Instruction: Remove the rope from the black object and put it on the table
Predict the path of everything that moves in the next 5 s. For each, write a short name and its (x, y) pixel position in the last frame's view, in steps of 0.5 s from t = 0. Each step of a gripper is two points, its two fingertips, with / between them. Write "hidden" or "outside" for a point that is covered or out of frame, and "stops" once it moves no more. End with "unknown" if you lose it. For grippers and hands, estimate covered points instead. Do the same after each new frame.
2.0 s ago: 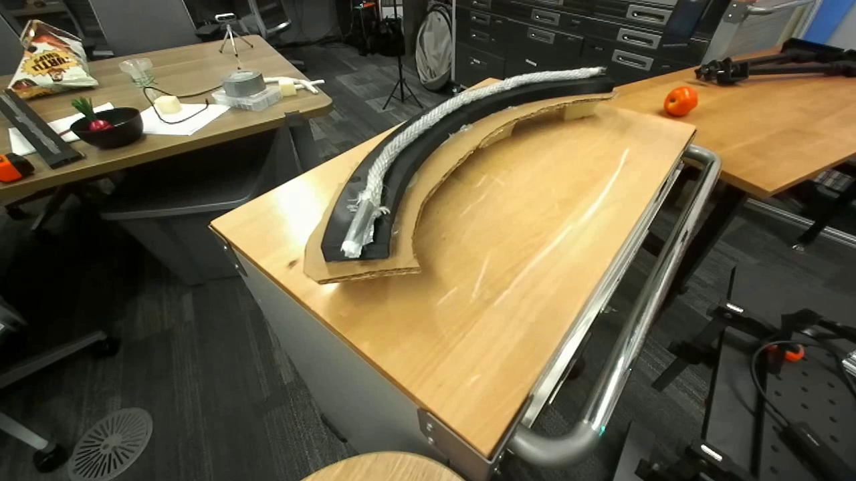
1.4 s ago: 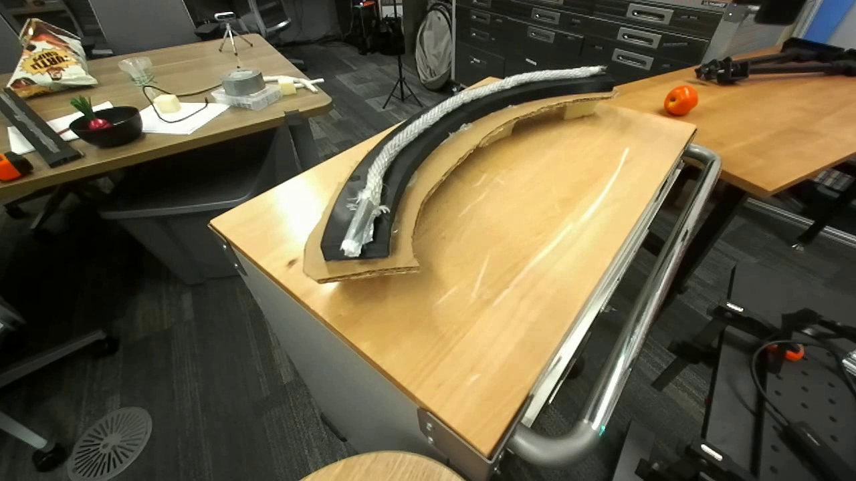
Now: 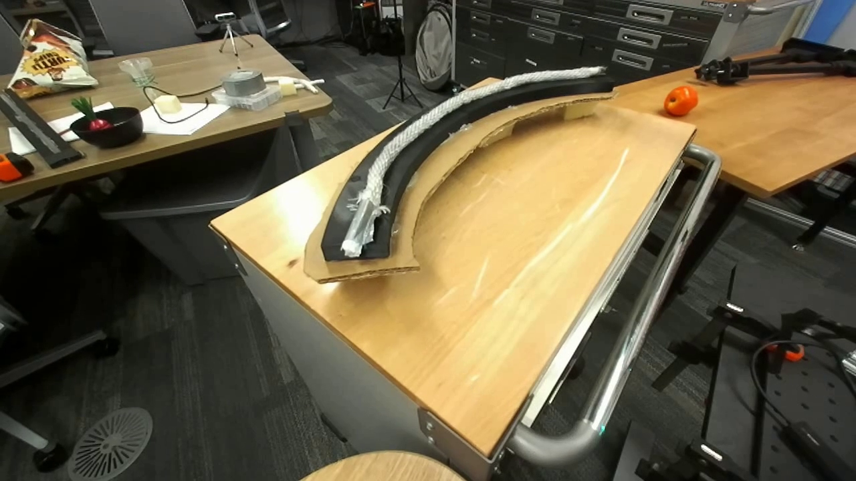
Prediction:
white braided rope: (423, 124) (423, 124) (423, 124) (423, 124) (423, 124) (423, 124) (423, 124) (423, 124) (427, 123) (450, 134) (461, 174)
gripper: outside outside outside (397, 1)/(503, 8) (399, 12)/(497, 6) (363, 97)/(445, 100) (362, 180)/(413, 185) (372, 197)/(382, 198) (384, 189)/(392, 189) (439, 208)/(449, 207) (478, 292)/(487, 290)

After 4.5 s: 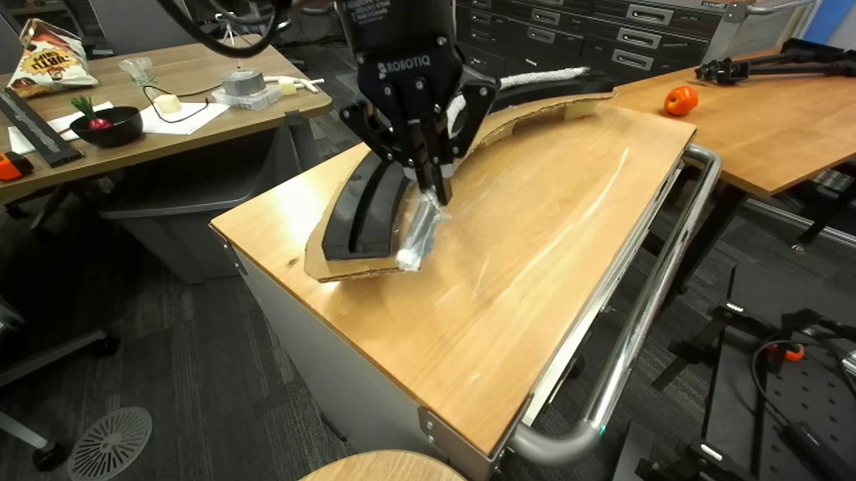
white braided rope: (449, 131) (460, 172) (466, 199) (468, 216) stops
gripper: (435, 202)/(445, 202) (476, 288)/(485, 287) (447, 288)/(479, 287) (427, 221)/(504, 243) (418, 167)/(487, 200) (440, 86)/(500, 119) (476, 32)/(530, 68) (470, 6)/(523, 40) (511, 13)/(554, 39) (510, 24)/(550, 50) (523, 54)/(556, 78)

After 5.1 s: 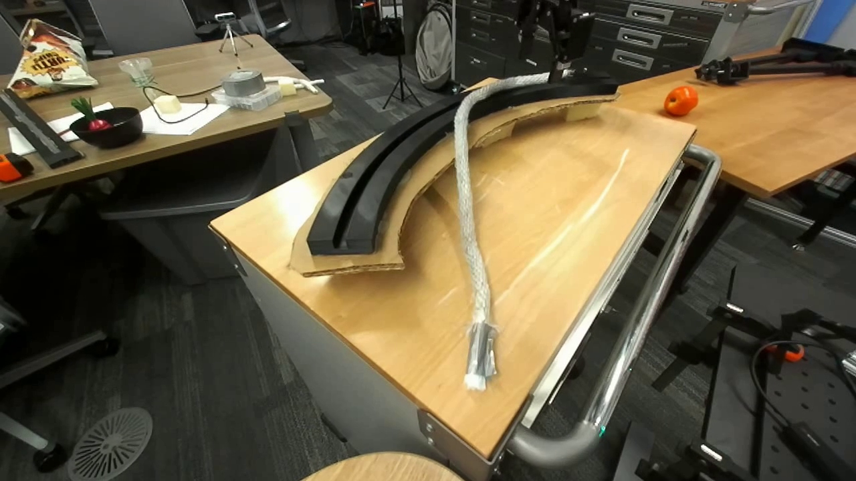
white braided rope: (468, 216) (468, 216) (468, 216) (470, 213) (471, 212) (471, 212) (471, 212) (472, 213) (473, 212) (473, 210) (493, 196)
gripper: (524, 61)/(553, 83) (527, 78)/(536, 87) (528, 82)/(532, 86) (538, 73)/(539, 74) (553, 56)/(553, 56) (548, 51)/(566, 64) (537, 61)/(562, 81) (534, 78)/(545, 88) (538, 82)/(540, 85) (546, 73)/(549, 76) (599, 49)/(603, 52)

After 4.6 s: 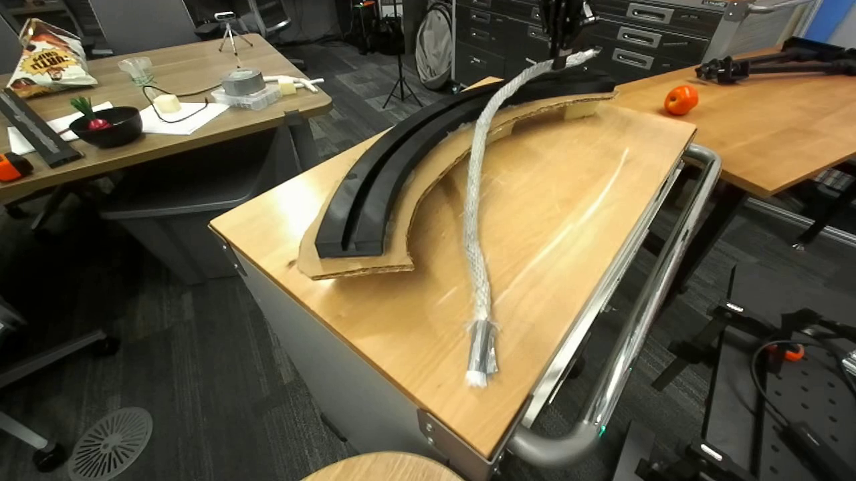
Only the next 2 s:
white braided rope: (475, 207) (497, 193) (486, 199) (472, 206) (459, 214)
gripper: (554, 68)/(557, 71) (610, 52)/(615, 54) (631, 123)/(637, 125) (607, 166)/(612, 169) (634, 120)/(662, 142)

